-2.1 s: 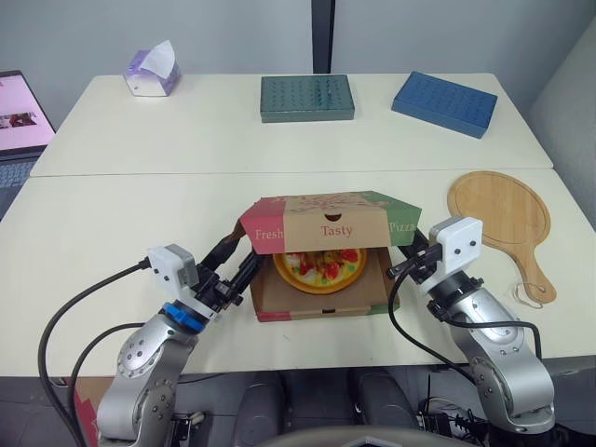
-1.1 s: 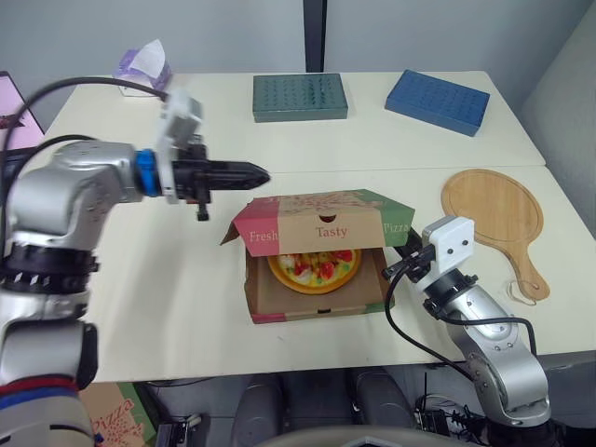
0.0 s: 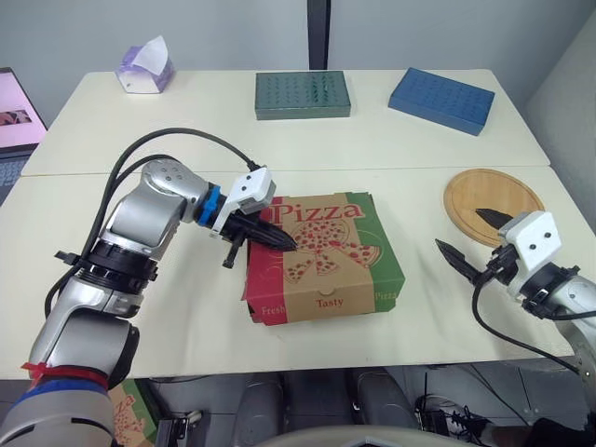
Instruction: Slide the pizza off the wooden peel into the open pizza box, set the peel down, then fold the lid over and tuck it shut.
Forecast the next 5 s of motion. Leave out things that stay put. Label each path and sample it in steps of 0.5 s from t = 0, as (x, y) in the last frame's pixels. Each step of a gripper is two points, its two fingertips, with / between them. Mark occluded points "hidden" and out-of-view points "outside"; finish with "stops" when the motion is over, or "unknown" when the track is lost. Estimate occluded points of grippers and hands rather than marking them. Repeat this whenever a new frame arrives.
left gripper: (296, 244)/(296, 249) (299, 234)/(298, 238) (310, 238)/(308, 243) (319, 248)/(317, 253) (315, 262)/(313, 267) (314, 263)/(312, 267) (313, 262)/(311, 267) (312, 262)/(310, 266) (314, 261)/(313, 266) (317, 264)/(315, 268) (315, 270)/(313, 274)
right gripper: (435, 239)/(475, 210) (424, 236)/(433, 227) (396, 259)/(403, 232) (369, 284)/(381, 234) (372, 286)/(386, 239) (399, 274)/(413, 243) (393, 285)/(392, 272) (387, 292)/(392, 267) (371, 296)/(384, 246) (363, 290)/(376, 240) (364, 296)/(377, 247)

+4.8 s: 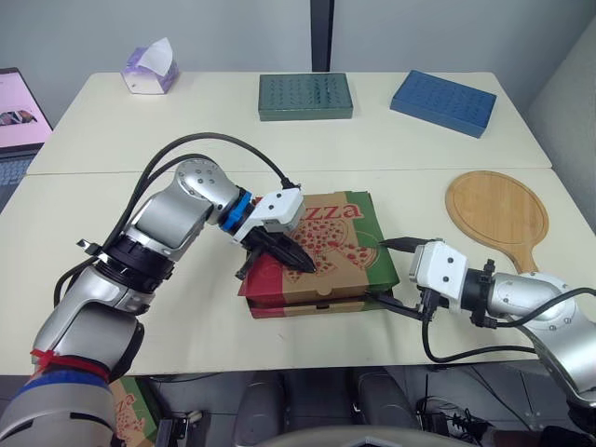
left gripper: (317, 268)/(315, 272) (314, 272)/(312, 276) (314, 273)/(312, 277) (314, 273)/(312, 277) (311, 273)/(309, 277) (306, 264)/(305, 268) (302, 254)/(300, 259) (273, 268)/(271, 273) (252, 279)/(250, 284) (258, 276)/(256, 280) (263, 272)/(261, 277)
right gripper: (365, 292)/(378, 243) (369, 296)/(383, 248) (399, 274)/(420, 235) (392, 278)/(392, 272) (386, 287)/(386, 281) (372, 286)/(372, 282) (357, 286)/(358, 282) stops

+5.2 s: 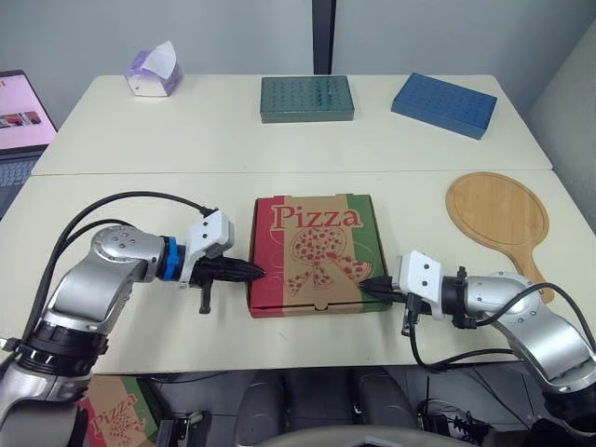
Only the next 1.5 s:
left gripper: (265, 271)/(264, 276) (232, 232)/(231, 236) (236, 240)/(236, 244) (183, 252)/(183, 256)
right gripper: (358, 286)/(359, 282) (400, 239)/(401, 236) (400, 254)/(400, 249) (441, 246)/(442, 242)

